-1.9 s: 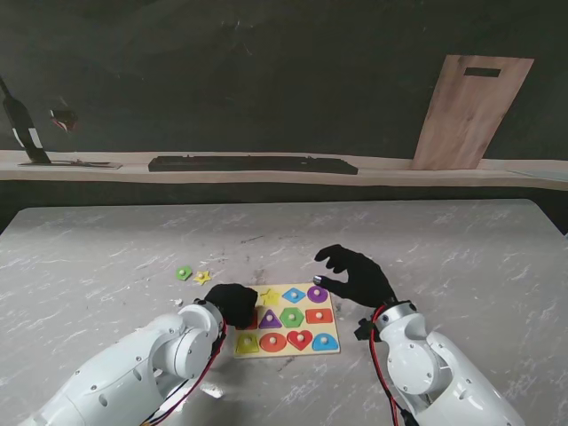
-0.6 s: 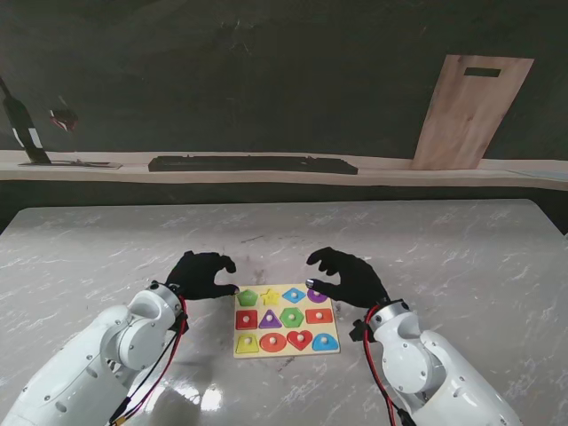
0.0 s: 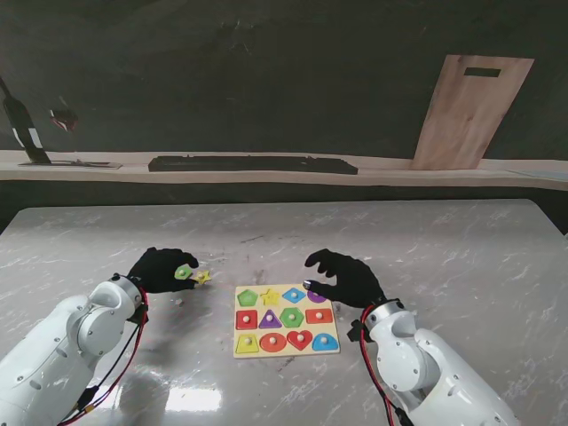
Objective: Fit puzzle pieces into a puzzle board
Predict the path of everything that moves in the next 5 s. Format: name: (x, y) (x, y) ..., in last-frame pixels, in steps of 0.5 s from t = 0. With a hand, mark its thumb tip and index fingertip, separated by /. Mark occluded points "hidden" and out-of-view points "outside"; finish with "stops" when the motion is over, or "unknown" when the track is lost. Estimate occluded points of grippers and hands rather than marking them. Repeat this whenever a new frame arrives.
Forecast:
green pentagon puzzle piece: (184, 272) (184, 272) (184, 272) (184, 272) (184, 273) (184, 274) (185, 275) (187, 275) (190, 279) (192, 278) (214, 279)
left hand: (196, 284)/(196, 266) (183, 279)/(188, 266) (177, 278)/(184, 267) (179, 279)/(185, 269) (180, 278)/(185, 270) (180, 278)/(185, 271) (182, 278)/(186, 272) (184, 278)/(187, 272) (186, 282)/(189, 276) (190, 281)/(193, 275) (213, 281)/(215, 275)

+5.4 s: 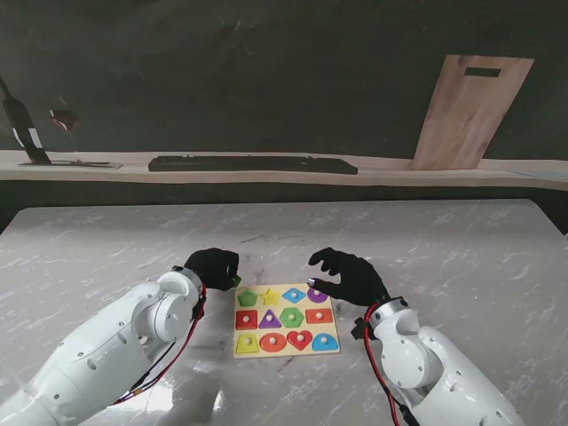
green pentagon puzzle piece: (233, 280) (249, 288) (249, 293) stops
left hand: (233, 282)/(234, 276) (251, 289)/(251, 283) (250, 295)/(250, 289) (249, 300)/(250, 292) (250, 301)/(251, 294) (250, 302)/(251, 294) (250, 300)/(250, 291) (250, 292)/(245, 280) (249, 285)/(241, 270) (239, 276)/(230, 258) (202, 277)/(202, 259)

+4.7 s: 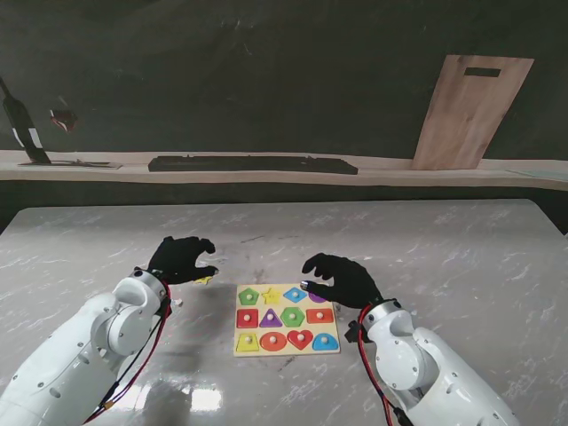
left hand: (217, 271)/(213, 252) (189, 282)/(193, 265) (189, 282)/(196, 267) (195, 282)/(203, 269) (196, 283)/(204, 271) (197, 283)/(204, 272) (198, 283)/(204, 273) stops

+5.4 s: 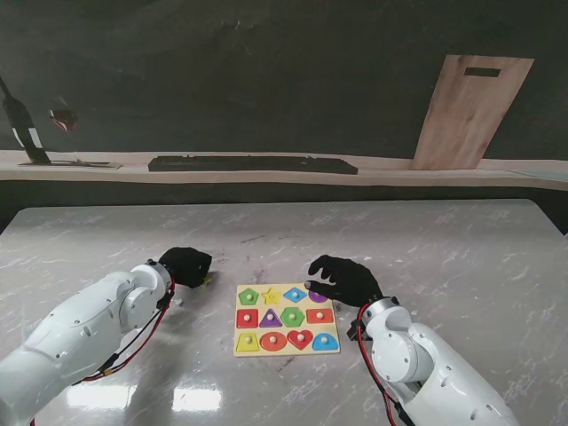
yellow star puzzle piece: (204, 280) (205, 278) (223, 278) (249, 279) (266, 286) (271, 291) stops
left hand: (201, 282)/(205, 275) (203, 281)/(207, 274) (221, 280)/(225, 273) (247, 280)/(251, 273) (263, 289)/(268, 282) (269, 294)/(273, 287) (271, 298)/(275, 290) (271, 299)/(275, 291) (271, 299)/(274, 291) (273, 299)/(275, 291) (275, 299)/(275, 291)
right hand: (305, 284)/(310, 273) (305, 284)/(308, 273) (307, 281)/(311, 269) (313, 276)/(316, 265) (317, 275)/(320, 263) stops

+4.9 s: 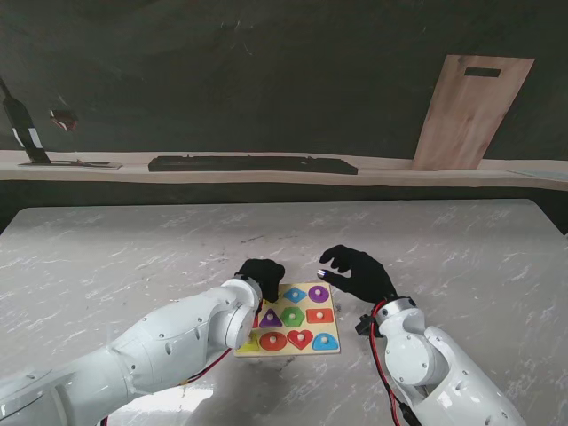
left hand: (275, 299)/(275, 291) (276, 299)/(275, 291) (278, 299)/(274, 291) (279, 300)/(275, 292) (279, 300)/(275, 292) (280, 300)/(275, 292) (281, 301)/(276, 292) (281, 302)/(276, 293) (282, 302)/(277, 293) (285, 299)/(279, 291) (288, 296)/(280, 289)

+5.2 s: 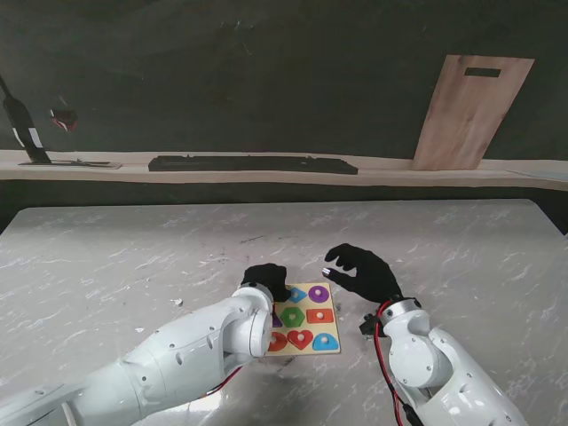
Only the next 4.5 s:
left hand: (289, 295)/(280, 288) (291, 295)/(282, 287) (293, 295)/(283, 286) (293, 295)/(283, 286) (291, 294)/(280, 286) (284, 286)/(274, 273) (276, 275)/(267, 256) (267, 265)/(260, 239) (257, 273)/(252, 242) (246, 288)/(244, 252)
right hand: (323, 272)/(326, 260) (323, 271)/(326, 260) (324, 271)/(326, 259) (324, 271)/(326, 259) (324, 271)/(326, 259) (323, 272)/(325, 260) (322, 273)/(324, 260) (321, 275)/(323, 261) (322, 284)/(321, 262) (323, 296)/(319, 263)

